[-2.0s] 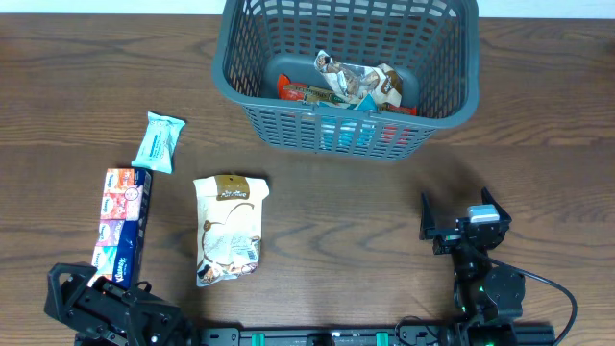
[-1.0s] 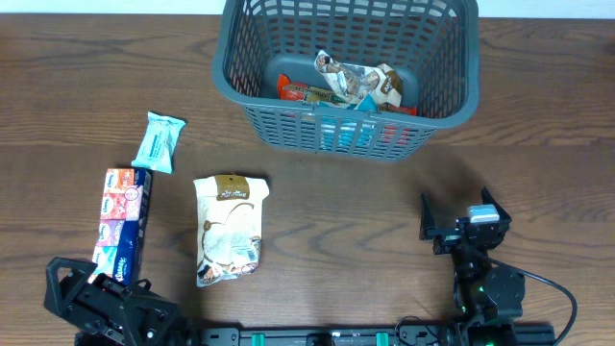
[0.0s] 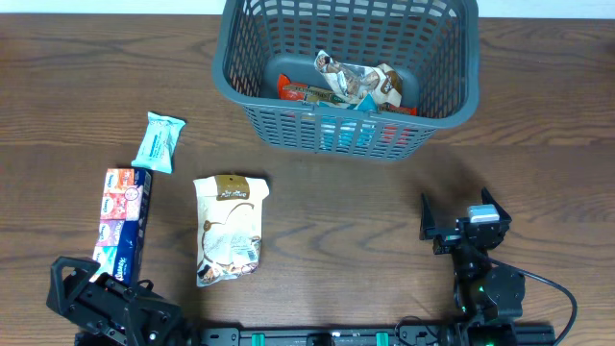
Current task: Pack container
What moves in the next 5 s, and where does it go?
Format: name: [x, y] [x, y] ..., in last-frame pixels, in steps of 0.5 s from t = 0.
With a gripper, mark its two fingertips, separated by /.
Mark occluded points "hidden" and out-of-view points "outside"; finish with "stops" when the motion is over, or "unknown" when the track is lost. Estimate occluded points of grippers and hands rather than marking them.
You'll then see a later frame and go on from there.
robot's left gripper: [53, 277]/[127, 313] [68, 264]/[144, 298] [66, 271]/[143, 305] [71, 277]/[149, 313] [71, 286]/[155, 318] [71, 287]/[157, 314] [71, 288]/[157, 314] [71, 287]/[158, 314] [73, 283]/[159, 310] [71, 284]/[156, 311] [34, 302]/[117, 325]

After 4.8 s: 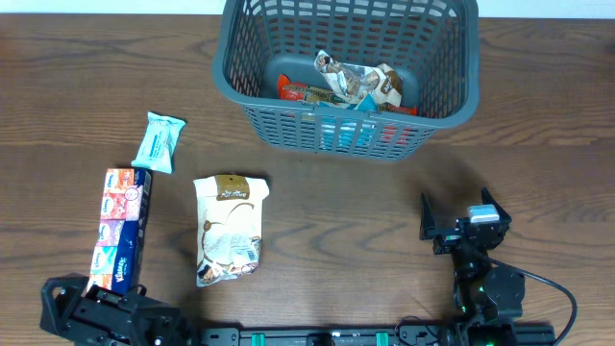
robot's left gripper: [44, 301]/[129, 325] outside/[60, 343] outside outside outside outside outside outside stops

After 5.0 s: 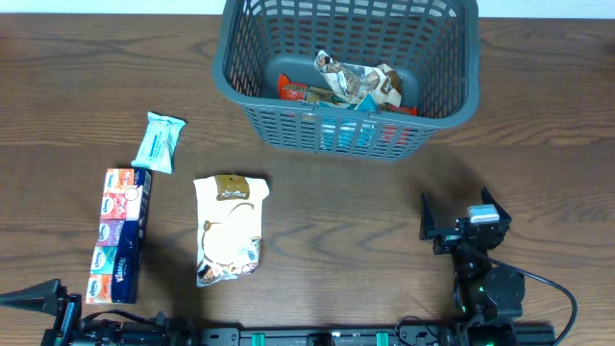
robot's left gripper: outside outside outside [49, 277]/[116, 322] [107, 278]/[192, 305] [109, 281]/[195, 306] [104, 297]/[192, 320] [98, 295]/[187, 318] [85, 303]/[175, 325] stops

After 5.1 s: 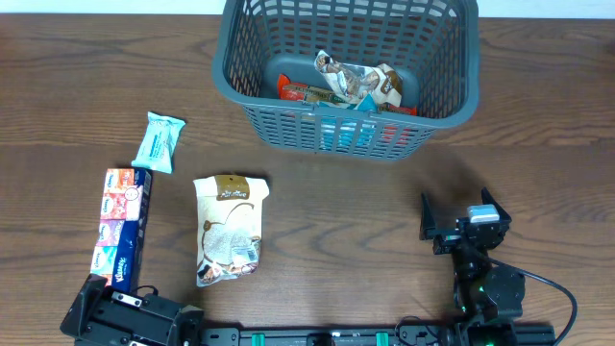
robot's left gripper: [83, 305]/[173, 328] [83, 306]/[173, 329] [81, 312]/[172, 335] [80, 317]/[171, 339] [79, 318]/[171, 341] [81, 310]/[172, 333] [81, 310]/[172, 333] [81, 310]/[172, 333] [84, 299]/[174, 323] [89, 283]/[176, 309] [93, 284]/[180, 310]

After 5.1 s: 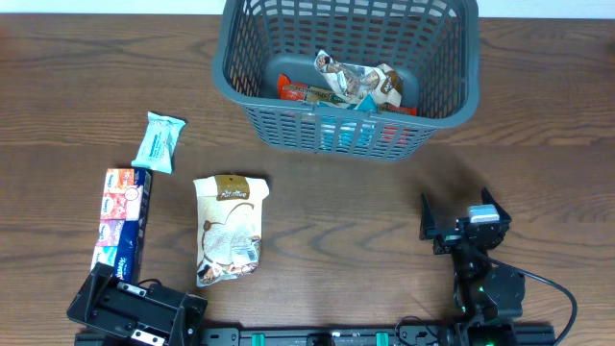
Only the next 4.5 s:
robot's left gripper: [93, 284]/[180, 310] [108, 270]/[192, 298] [123, 257]/[202, 287] [110, 260]/[192, 288] [133, 207]/[204, 236] [138, 182]/[201, 202] [125, 182]/[187, 196] [137, 175]/[191, 181] [134, 176]/[188, 180] [122, 177]/[178, 179]

